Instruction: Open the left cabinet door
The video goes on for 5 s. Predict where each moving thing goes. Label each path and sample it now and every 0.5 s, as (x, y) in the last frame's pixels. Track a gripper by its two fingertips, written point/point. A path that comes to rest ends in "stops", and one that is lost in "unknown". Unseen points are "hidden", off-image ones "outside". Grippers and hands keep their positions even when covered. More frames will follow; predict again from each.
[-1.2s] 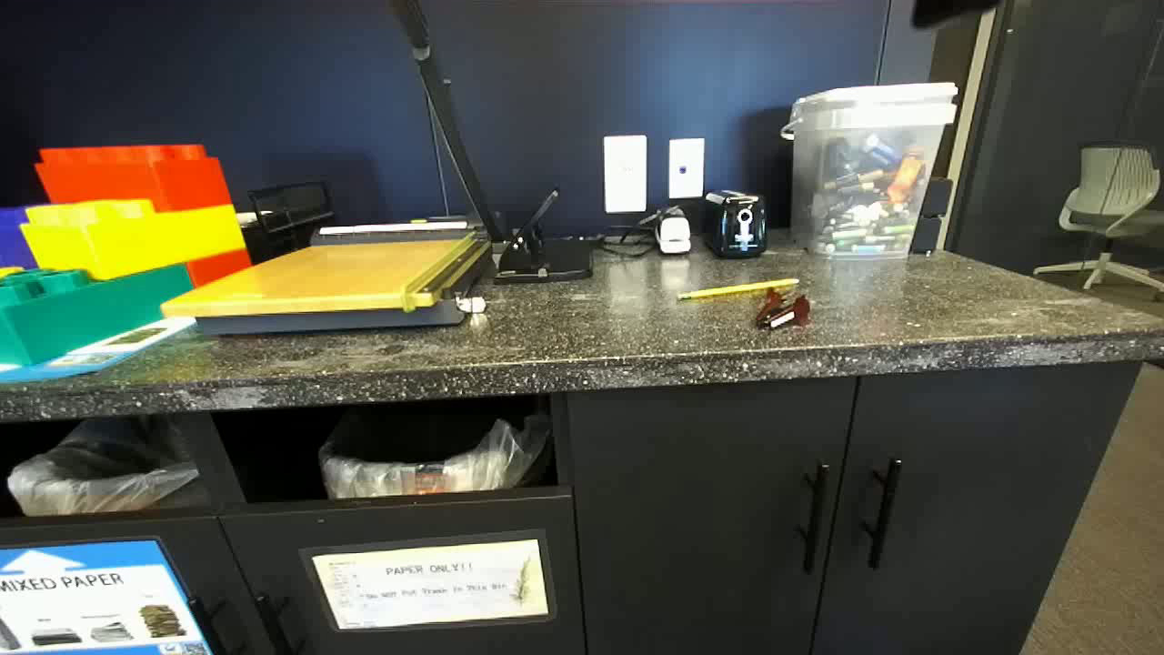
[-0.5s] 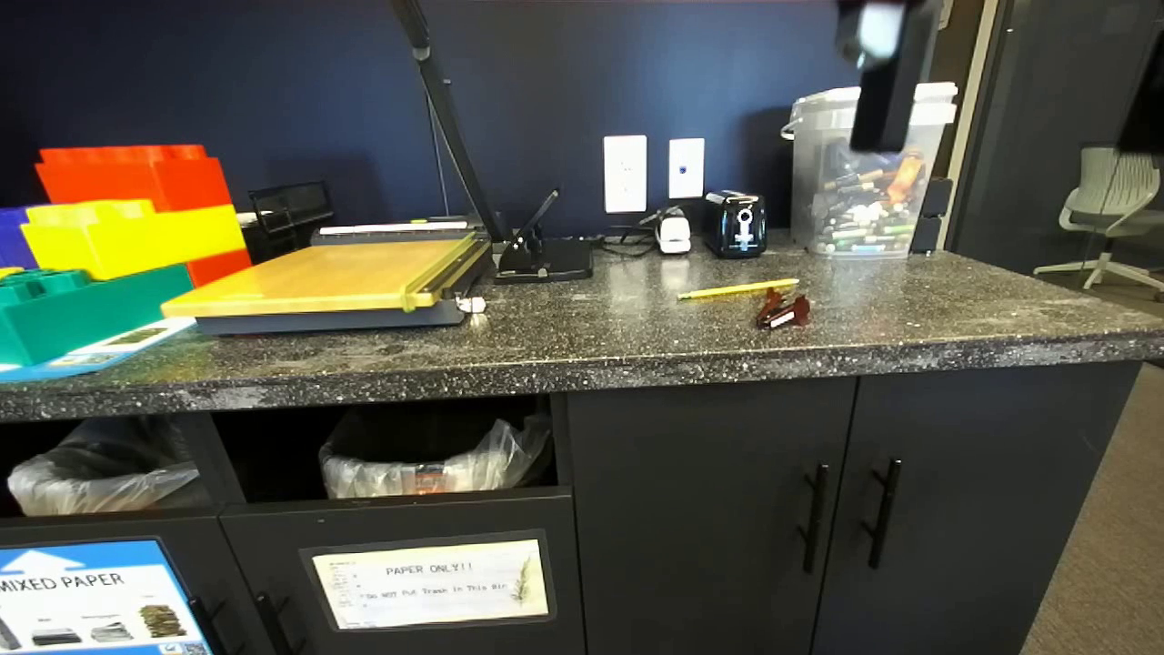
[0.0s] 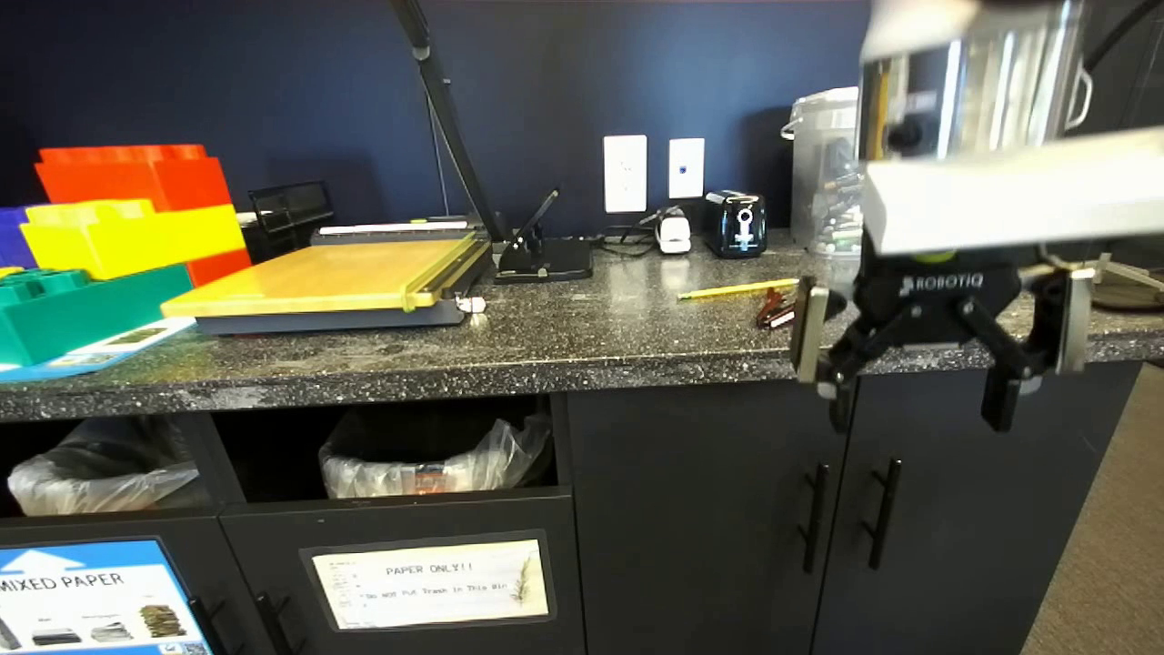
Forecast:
black cabinet door with bar handle: (706, 528) (706, 528) (706, 528) (706, 528) (706, 528) (706, 528) (706, 528) (706, 528) (707, 532) (711, 543) (712, 552)
black two-finger Robotiq gripper: (840, 429)/(998, 429) (817, 536)/(952, 541) (799, 571)/(921, 580) (786, 570)/(898, 581) (783, 548)/(887, 565) (780, 528)/(880, 542) (785, 515)/(867, 524) (801, 514)/(844, 518) (814, 529)/(833, 531) (820, 564)/(840, 566) (819, 597)/(840, 598)

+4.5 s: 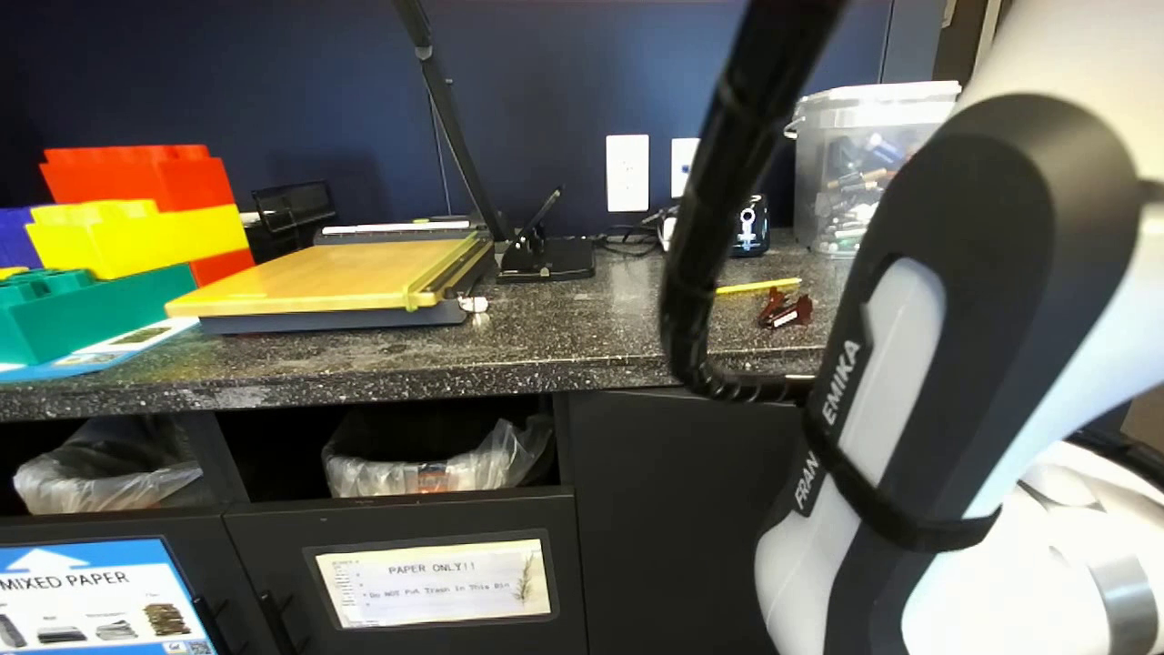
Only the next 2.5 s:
black cabinet door with bar handle: (711, 542) (712, 551) (713, 560) (709, 571) (703, 582) (702, 584)
black two-finger Robotiq gripper: (820, 562)/(840, 564) (819, 594)/(840, 596) (818, 622)/(840, 624) outside outside outside

